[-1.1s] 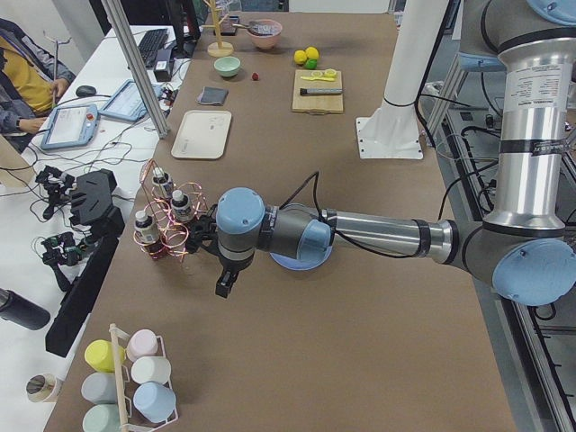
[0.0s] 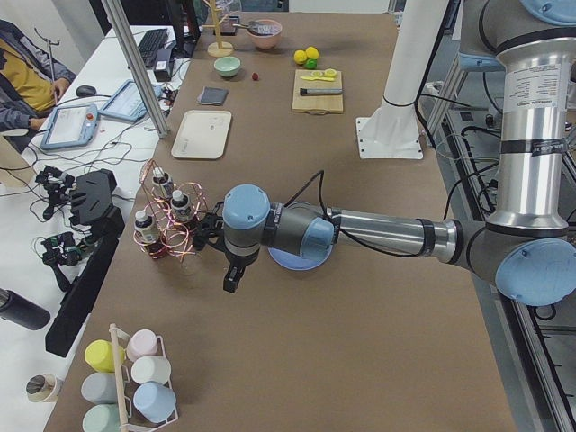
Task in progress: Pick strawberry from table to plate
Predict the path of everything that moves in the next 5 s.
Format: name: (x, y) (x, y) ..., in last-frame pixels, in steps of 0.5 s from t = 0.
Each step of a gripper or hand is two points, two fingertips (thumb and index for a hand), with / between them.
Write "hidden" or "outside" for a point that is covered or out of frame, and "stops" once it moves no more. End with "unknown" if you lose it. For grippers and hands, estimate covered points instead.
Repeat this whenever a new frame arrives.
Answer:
blue plate: (300, 242) (300, 242) (300, 242) (300, 242) (300, 242) (300, 242) (297, 232) (286, 196) (282, 169) (284, 149) (285, 129)
left gripper: (229, 292)/(232, 287) (230, 285)/(234, 281) (237, 280)/(240, 276) (255, 278)/(258, 273) (268, 280)/(270, 275) (280, 282)/(282, 277) (281, 268)/(283, 263) (273, 233)/(275, 227) (273, 203)/(275, 198) (279, 176)/(281, 172) (285, 150)/(286, 146)
right gripper: outside outside outside (275, 15)/(277, 15) (273, 16)/(276, 16) (272, 17)/(275, 17) (270, 18)/(273, 18) (264, 23)/(268, 23) (260, 35)/(264, 35) (257, 53)/(261, 53) (255, 71)/(258, 71)
hand on the left: (46, 120)/(45, 127) (46, 120)/(45, 127) (46, 120)/(45, 127) (46, 120)/(45, 127) (46, 120)/(45, 127) (46, 120)/(45, 127) (46, 120)/(45, 127) (46, 120)/(45, 127) (37, 102)/(36, 106) (22, 71)/(21, 70) (7, 40)/(6, 34)

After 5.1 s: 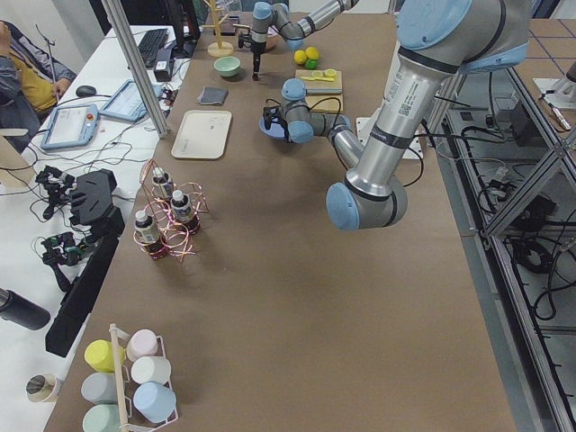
red strawberry: (256, 77) (256, 77) (255, 77) (253, 77) (266, 94) (285, 119) (292, 129) stops
left gripper: (287, 142)/(288, 139) (290, 142)/(290, 139) (290, 145)/(291, 141) (289, 149)/(289, 144) (265, 166)/(266, 162) (245, 187)/(247, 183) (233, 205)/(236, 200) (220, 221)/(223, 217) (210, 238)/(214, 234) (210, 257)/(213, 252) (209, 275)/(212, 271)
right gripper: (254, 77)/(257, 77) (254, 79)/(258, 78) (253, 80)/(257, 79) (251, 79)/(255, 78) (264, 95)/(268, 94) (283, 119)/(287, 118) (284, 107)/(287, 105) (271, 67)/(275, 67) (263, 39)/(266, 39) outside outside
hand on the left: (3, 31)/(2, 23) (3, 31)/(2, 24) (3, 34)/(3, 27) (3, 39)/(4, 32) (6, 47)/(11, 46) (29, 75)/(35, 79) (42, 97)/(47, 102) (43, 108)/(47, 115) (44, 116)/(47, 123) stops

